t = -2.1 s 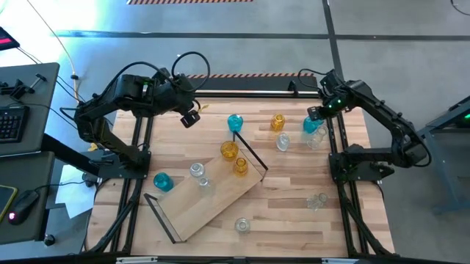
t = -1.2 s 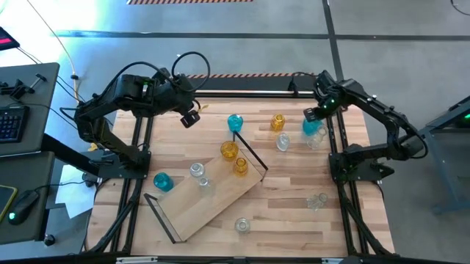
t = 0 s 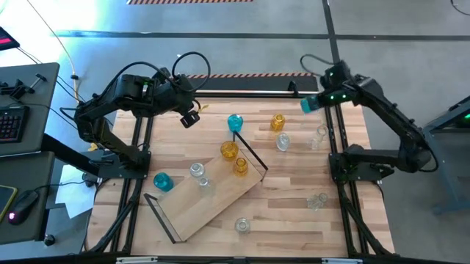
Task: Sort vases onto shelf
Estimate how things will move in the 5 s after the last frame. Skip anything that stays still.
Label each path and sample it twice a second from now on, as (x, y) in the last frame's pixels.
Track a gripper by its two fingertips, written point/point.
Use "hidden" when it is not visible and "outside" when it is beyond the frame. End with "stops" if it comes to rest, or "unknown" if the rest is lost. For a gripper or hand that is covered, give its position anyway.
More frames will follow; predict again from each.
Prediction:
teal glass vase: (311, 104) (291, 104) (270, 104) (244, 117) (222, 135) (217, 144) (216, 150) (217, 158) (217, 159) stops
robot's right gripper: (316, 100)/(316, 100) (310, 82)/(310, 82) (288, 94)/(289, 93) (252, 115)/(252, 115) (230, 131)/(230, 131) (222, 139)/(222, 138) (220, 146)/(220, 146) (219, 152)/(219, 152) stops

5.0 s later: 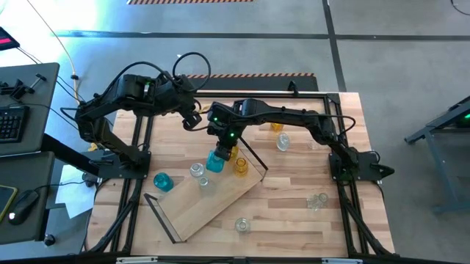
robot's left gripper: (190, 95)/(195, 101) (190, 95)/(196, 101) (191, 95)/(196, 102) (191, 95)/(196, 102) (190, 95)/(196, 102) (191, 94)/(196, 101) (191, 95)/(196, 102) (191, 95)/(196, 102) (191, 94)/(196, 102) (191, 96)/(196, 103) (191, 108)/(197, 113)
robot's right gripper: (218, 154)/(218, 154) (218, 152)/(218, 152) (215, 154)/(215, 154) (215, 153)/(215, 153) (215, 157)/(215, 157) (214, 154)/(215, 154) (215, 154)/(216, 153) (212, 155)/(215, 153) (207, 148)/(209, 146) (231, 122)/(232, 118) (239, 113)/(239, 110)

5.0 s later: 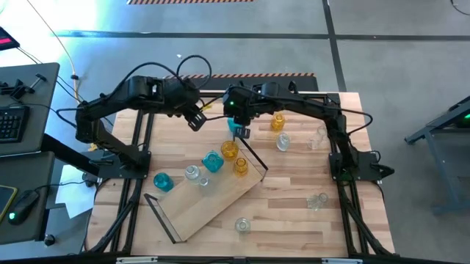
robot's left gripper: (191, 108)/(197, 113) (193, 120)/(199, 125) (213, 97)/(218, 102) (224, 73)/(229, 78) (227, 73)/(232, 78) (238, 59)/(244, 63) (228, 54)/(234, 59) (192, 69)/(199, 74) (175, 102)/(182, 107) (172, 121)/(179, 125) (172, 138)/(178, 142)
robot's right gripper: (239, 113)/(239, 110) (239, 111)/(240, 108) (254, 109)/(256, 106) (263, 104)/(265, 100) (269, 94)/(272, 91) (257, 113)/(258, 110) (233, 133)/(233, 129) (271, 83)/(273, 80) (260, 92)/(262, 89) (257, 110)/(258, 108) (249, 104)/(249, 102)

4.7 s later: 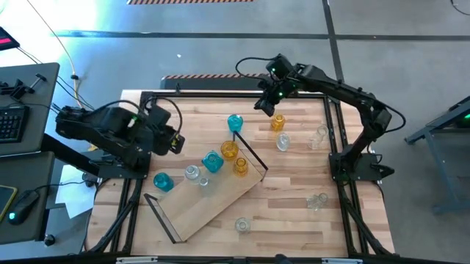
robot's left gripper: (173, 128)/(179, 132) (169, 152)/(174, 156) (148, 180)/(152, 186) (160, 181)/(165, 187) (155, 179)/(165, 186) (162, 173)/(172, 179) (160, 179)/(169, 187) (158, 182)/(166, 191) (161, 175)/(169, 184) stops
robot's right gripper: (254, 108)/(255, 105) (247, 108)/(248, 106) (246, 111)/(247, 109) (249, 118)/(249, 116) (253, 115)/(252, 113) (257, 108)/(257, 107) (261, 106)/(261, 104) stops

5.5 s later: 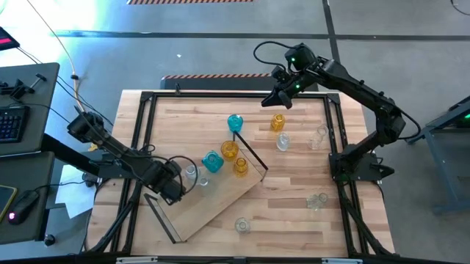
teal glass bottle vase: hidden hidden hidden hidden hidden hidden hidden (183, 190) (212, 181) (232, 183) (235, 190)
robot's left gripper: (160, 180)/(167, 189) (160, 182)/(167, 190) (161, 185)/(163, 187) (162, 186)/(163, 187) (161, 186)/(162, 187) (157, 178)/(158, 179) (160, 186)/(161, 187) (172, 185)/(172, 186) (204, 173)/(204, 174) (222, 179)/(222, 180) (230, 188)/(231, 189)
robot's right gripper: (262, 105)/(262, 103) (262, 105)/(262, 103) (262, 105)/(262, 103) (262, 105)/(262, 103) (262, 105)/(262, 103) (261, 104)/(261, 102) (261, 104)/(261, 102) (261, 104)/(261, 102) (261, 104)/(261, 102) (262, 103)/(261, 101) (265, 94)/(265, 92)

